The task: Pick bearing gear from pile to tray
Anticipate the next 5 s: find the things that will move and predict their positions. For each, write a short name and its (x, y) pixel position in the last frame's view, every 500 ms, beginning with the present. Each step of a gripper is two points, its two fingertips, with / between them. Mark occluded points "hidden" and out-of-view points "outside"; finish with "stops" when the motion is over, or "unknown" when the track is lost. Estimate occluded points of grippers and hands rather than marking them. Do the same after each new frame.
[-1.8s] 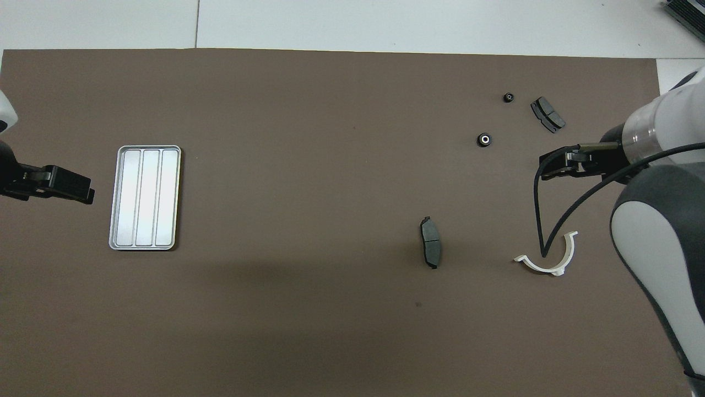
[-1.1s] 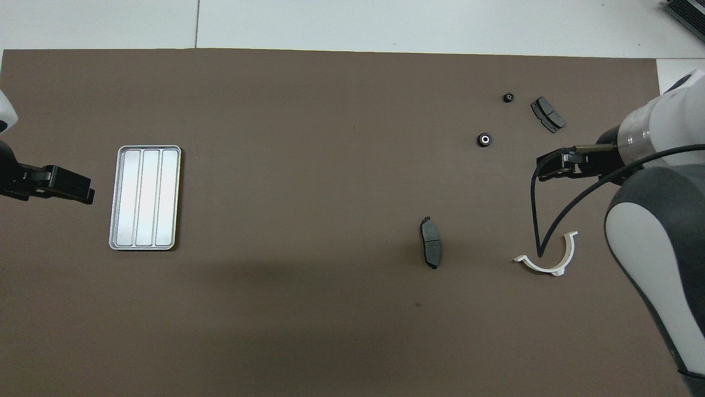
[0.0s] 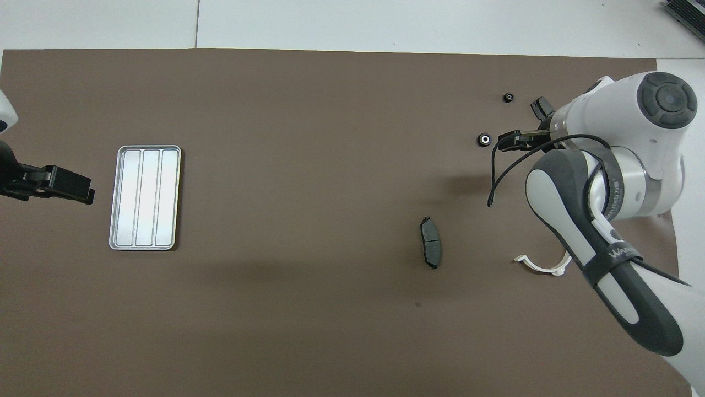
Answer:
black bearing gear: (484, 140) (484, 140) hidden hidden hidden hidden hidden hidden hidden hidden (263, 202)
robot's left gripper: (86, 196)/(24, 193) (86, 196)/(24, 193) (86, 196)/(24, 193) (86, 196)/(24, 193) (86, 196)/(24, 193) (86, 196)/(24, 193) (86, 196)/(24, 193) (86, 196)/(24, 193) (99, 180)/(42, 183) (162, 153)/(117, 169) (256, 164)/(220, 185)
robot's right gripper: (546, 147)/(505, 147) (522, 142)/(484, 144) (509, 136)/(473, 139) (494, 136)/(473, 138) (489, 136)/(476, 137) (451, 127)/(437, 129) (375, 124)/(361, 128) (313, 157)/(299, 161) (267, 193)/(250, 198) (277, 191)/(246, 198) (330, 158)/(300, 159)

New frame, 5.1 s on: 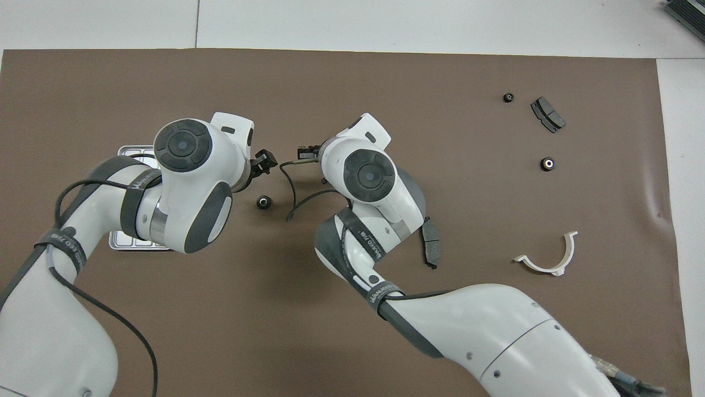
black bearing gear: (263, 202) (263, 202) (263, 202) hidden hidden hidden hidden (152, 194) stops
robot's left gripper: (264, 168)/(229, 189) (268, 187)/(246, 200) (271, 191)/(252, 203) (259, 192)/(247, 199) (151, 168)/(136, 174) (154, 170)/(140, 174) (158, 179)/(144, 182) (159, 188)/(139, 192) (149, 172)/(107, 180) (126, 161)/(77, 169) (129, 158)/(78, 167)
robot's right gripper: (342, 149)/(313, 149) (452, 105)/(426, 105) (529, 94)/(503, 96) (530, 94)/(505, 96) (527, 91)/(503, 93) (522, 92)/(501, 94) (520, 94)/(502, 95) (517, 94)/(504, 95) (515, 93)/(507, 94) (508, 93)/(499, 94) (462, 87)/(454, 88)

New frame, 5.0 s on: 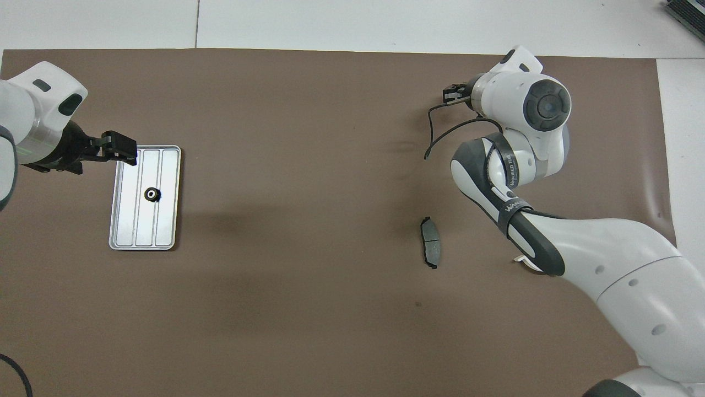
robot's left gripper: (129, 158)/(78, 167) (131, 161)/(80, 169) (134, 162)/(84, 170) (135, 162)/(86, 171) (192, 155)/(149, 170) (264, 181)/(233, 197) (275, 194)/(255, 205) (269, 193)/(256, 200) (255, 184)/(247, 189) (143, 180)/(132, 184) (127, 206)/(117, 210)
robot's right gripper: (462, 87)/(454, 88) (373, 109)/(365, 112) (294, 151)/(285, 155) (271, 176)/(253, 182) (299, 162)/(280, 166) (407, 124)/(388, 127) (537, 109)/(518, 111) (565, 132)/(545, 133) (562, 145)/(542, 145) (557, 150)/(538, 148) (557, 161)/(537, 158)

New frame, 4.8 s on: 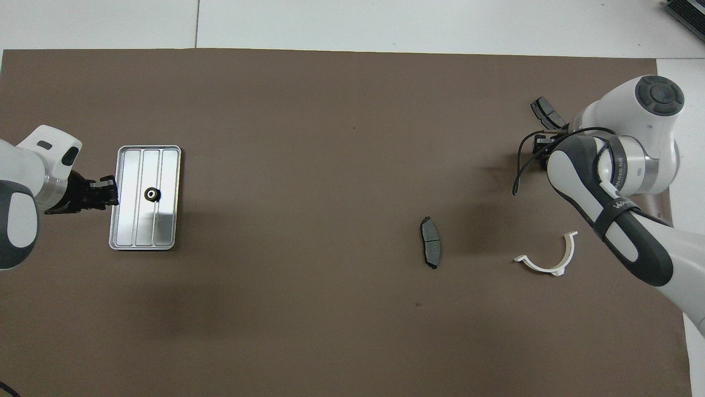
black bearing gear: (546, 164) hidden hidden hidden hidden hidden hidden hidden (275, 161) stops
robot's left gripper: (112, 199)/(102, 203) (133, 212)/(124, 215) (133, 195)/(94, 204) (118, 174)/(69, 184) (129, 171)/(77, 181) (167, 172)/(116, 183) (173, 169)/(124, 181) (195, 154)/(151, 168) (252, 150)/(215, 168) (283, 145)/(251, 163) (280, 147)/(260, 160)
robot's right gripper: (557, 157)/(537, 155) (556, 164)/(537, 162) (553, 167)/(538, 165) (548, 165)/(534, 164) (473, 133)/(459, 134) (372, 131)/(359, 134) (292, 158)/(278, 160) (294, 160)/(270, 161) (344, 124)/(318, 124) (420, 124)/(390, 125) (534, 128)/(499, 129)

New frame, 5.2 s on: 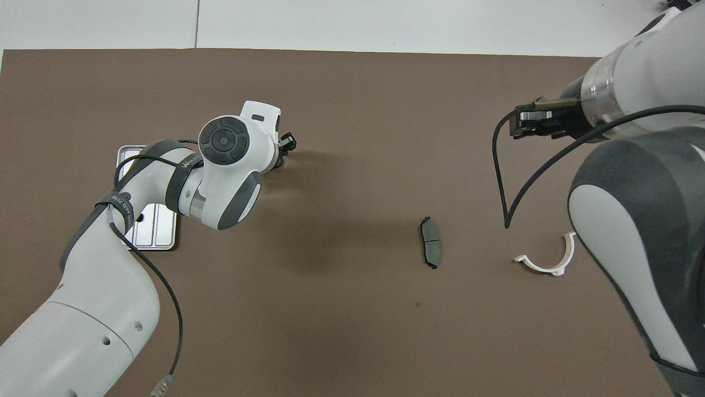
black bearing gear: (275, 161) (275, 161) (228, 150) (160, 155) (126, 174) (136, 183) (138, 185) hidden (138, 185) stops
robot's left gripper: (282, 149)/(262, 162) (278, 151)/(265, 159) (256, 145)/(243, 152) (127, 147)/(113, 153) (135, 169)/(121, 174) (141, 174)/(122, 180) (154, 174)/(109, 176) (153, 190)/(103, 191) (122, 194)/(65, 198) (102, 197)/(42, 202) (93, 190)/(33, 195)
robot's right gripper: (551, 132)/(515, 132) (569, 139)/(534, 140) (601, 145)/(559, 147) (648, 141)/(592, 144) (634, 166)/(580, 168) (634, 170)/(580, 172) (638, 171)/(584, 173) (641, 167)/(586, 166) stops

